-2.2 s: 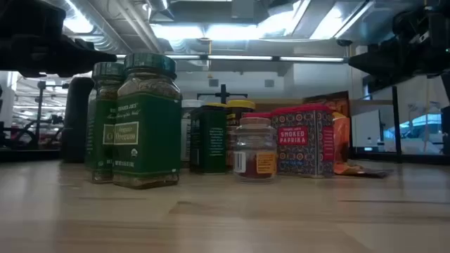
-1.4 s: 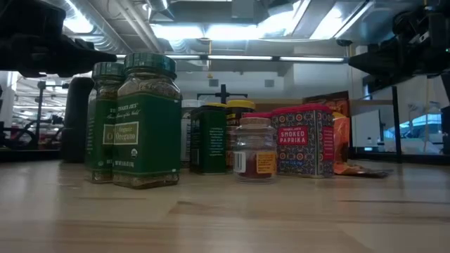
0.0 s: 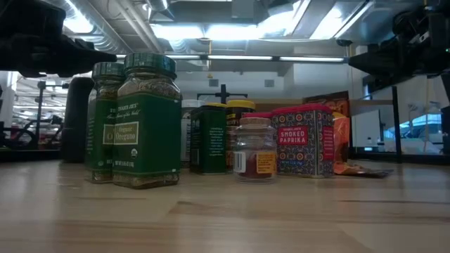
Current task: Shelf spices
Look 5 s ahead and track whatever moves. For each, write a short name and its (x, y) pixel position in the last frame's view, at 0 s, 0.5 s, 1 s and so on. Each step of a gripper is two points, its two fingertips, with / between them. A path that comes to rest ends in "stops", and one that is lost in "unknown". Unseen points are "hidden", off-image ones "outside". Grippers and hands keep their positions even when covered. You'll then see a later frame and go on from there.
robot's left gripper: (115, 60)/(115, 60) (115, 61)/(115, 61) (115, 60)/(115, 60) (115, 60)/(115, 60) (115, 60)/(115, 60) (114, 49)/(114, 49) (111, 8)/(111, 8) outside outside outside outside
robot's right gripper: (349, 63)/(348, 64) (349, 63)/(348, 64) (349, 63)/(348, 64) (349, 63)/(348, 64) (349, 62)/(348, 63) (349, 59)/(348, 61) (350, 39)/(349, 41) outside outside outside outside

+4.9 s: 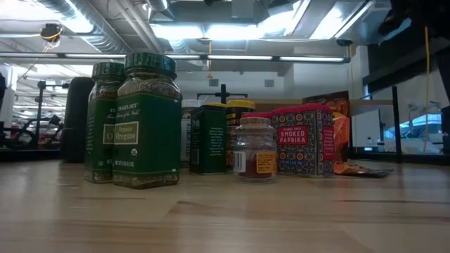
robot's left gripper: outside (245, 37)/(246, 31) (224, 83)/(223, 80) (225, 91)/(225, 86) (218, 106)/(218, 101) (217, 109)/(216, 108) (221, 107)/(221, 105) (220, 107)/(218, 106) (218, 110)/(217, 109) (217, 124)/(215, 121) (214, 124)/(212, 123)
robot's right gripper: outside outside (323, 31)/(322, 32) (322, 34)/(321, 34) stops

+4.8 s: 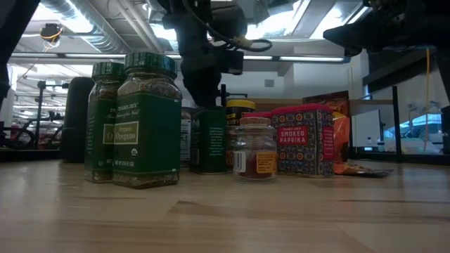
small yellow-lidded spice jar: hidden (210, 131) (227, 67) (239, 58) (237, 74) (234, 79) (235, 81) (238, 83) stops
robot's left gripper: (214, 125)/(212, 123) (210, 115)/(209, 113) (229, 58)/(231, 52) (236, 37)/(242, 32) (234, 68)/(240, 64) (232, 74)/(237, 71) (230, 74)/(238, 71) (218, 42)/(226, 39) (198, 41)/(205, 35) (178, 24)/(185, 14) (178, 30)/(184, 21)
robot's right gripper: (324, 34)/(323, 35) (324, 34)/(323, 35) (324, 34)/(323, 35) (323, 29)/(322, 30) (324, 39)/(322, 39) (324, 40)/(323, 40) (324, 40)/(323, 41) (321, 29)/(320, 30) (275, 33)/(275, 34) (237, 32)/(238, 32) (234, 43)/(243, 50)

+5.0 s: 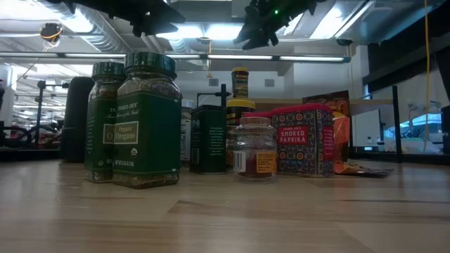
robot's left gripper: (178, 30)/(184, 21) (176, 40)/(181, 32) stops
robot's right gripper: (234, 43)/(243, 50) (236, 65)/(244, 70) (237, 80)/(242, 85) (230, 84)/(235, 87) (228, 80)/(234, 82) (230, 80)/(238, 83) (225, 83)/(232, 87) (224, 82)/(233, 86) (229, 72)/(239, 76) (250, 35)/(255, 43) (258, 53)/(251, 65)

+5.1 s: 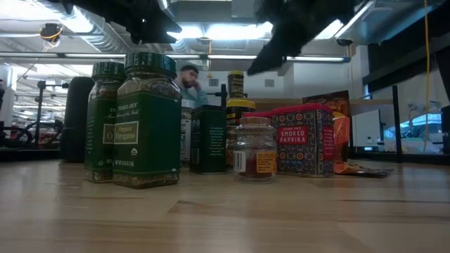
large yellow-lidded spice jar: (240, 135) (240, 134) (238, 134) (237, 134) (237, 98) (239, 51) (245, 74) (239, 80) stops
robot's right gripper: (253, 67)/(248, 77) (241, 97)/(235, 106) (241, 102)/(234, 111) (230, 108)/(226, 113) (233, 69)/(230, 76) (237, 27)/(237, 32) (238, 60)/(242, 64) (232, 64)/(236, 68) (228, 63)/(234, 67) (241, 44)/(247, 47) (250, 83)/(255, 83)

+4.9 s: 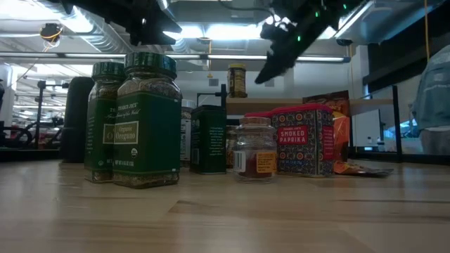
red-lidded spice jar: (261, 143) (261, 143) (261, 143) (261, 143) (261, 143) (261, 143) (261, 143) (260, 143) (256, 143) (253, 143) (252, 139)
robot's right gripper: (255, 83)/(259, 83) (239, 88)/(246, 87) (238, 88)/(246, 86) (238, 85)/(246, 84) (256, 57)/(260, 61) (262, 27)/(253, 40) (267, 58)/(257, 64) (282, 109)/(260, 107) (279, 123)/(255, 117) (271, 131)/(247, 124) (262, 129)/(248, 124)

